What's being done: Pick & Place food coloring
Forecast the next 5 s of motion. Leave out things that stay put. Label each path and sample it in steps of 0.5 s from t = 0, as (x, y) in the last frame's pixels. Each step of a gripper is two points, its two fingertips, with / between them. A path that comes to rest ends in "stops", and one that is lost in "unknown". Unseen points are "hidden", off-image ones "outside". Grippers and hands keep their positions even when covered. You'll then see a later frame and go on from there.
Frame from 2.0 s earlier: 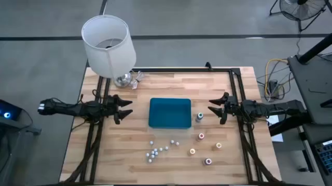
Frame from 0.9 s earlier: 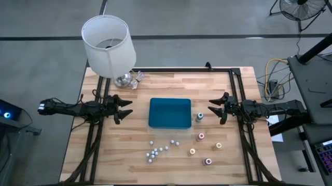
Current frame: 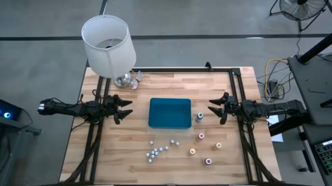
robot's left gripper: (132, 103)/(133, 111) (132, 103)/(133, 111) (132, 103)/(133, 111) (132, 103)/(133, 110) (132, 104)/(132, 108) (131, 101)/(132, 104) (132, 105)/(132, 105) (131, 106)/(131, 106) (118, 92)/(118, 92) (121, 88)/(121, 88) (127, 92)/(127, 92)
robot's right gripper: (207, 107)/(209, 101) (207, 107)/(209, 101) (208, 107)/(208, 102) (208, 105)/(209, 101) (206, 107)/(208, 102) (205, 108)/(207, 104) (205, 111)/(205, 111) (207, 106)/(207, 106) (218, 94)/(218, 94) (220, 89)/(220, 89) (212, 92)/(212, 92)

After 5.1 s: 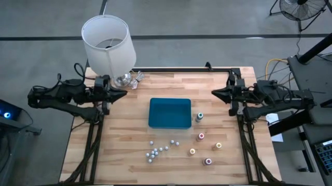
robot's left gripper: (128, 93)/(128, 93) (124, 93)/(124, 93) (130, 105)/(130, 105) (133, 108)/(133, 108) (132, 112)/(132, 112) (133, 113)/(133, 113) (133, 114)/(133, 114) (132, 118)/(132, 118) (132, 118)/(132, 118) (132, 117)/(132, 117) (130, 116)/(130, 116)

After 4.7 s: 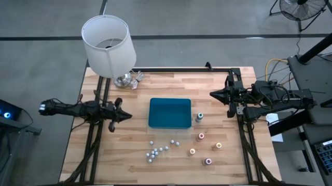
robot's right gripper: (209, 94)/(209, 94) (209, 94)/(209, 94) (209, 94)/(209, 94) (208, 95)/(208, 95) (204, 94)/(204, 94) (203, 90)/(203, 89) (192, 96)/(192, 95) (183, 100)/(183, 93) (182, 107)/(182, 96) (181, 113)/(180, 100) (182, 121)/(178, 109)

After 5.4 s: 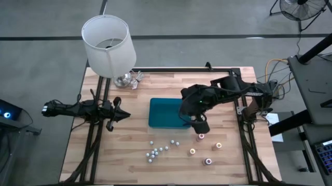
robot's right gripper: (183, 125)/(179, 113) (184, 127)/(180, 116) (186, 132)/(182, 122) (184, 135)/(181, 125) (183, 136)/(180, 126) (182, 136)/(179, 126) (182, 136)/(179, 127) (180, 137)/(177, 128) (179, 137)/(177, 128) (179, 140)/(176, 131) (179, 145)/(176, 136)

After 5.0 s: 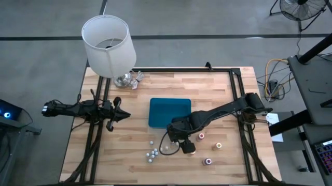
robot's right gripper: (180, 145)/(176, 136) (179, 148)/(175, 138) (179, 149)/(176, 139) (179, 149)/(176, 140) (180, 148)/(177, 140) (179, 148)/(176, 140) (179, 148)/(176, 140) stops

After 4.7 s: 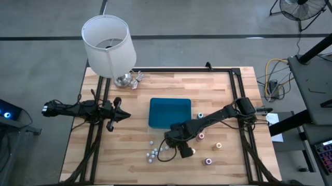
robot's right gripper: (178, 146)/(177, 142) (178, 145)/(177, 143) (178, 145)/(177, 143) (178, 144)/(177, 143) (176, 140)/(175, 138) (171, 124)/(171, 123) (171, 111)/(171, 109) (179, 112)/(179, 111) (180, 114)/(180, 113) (178, 114)/(178, 113) (177, 114)/(177, 112)

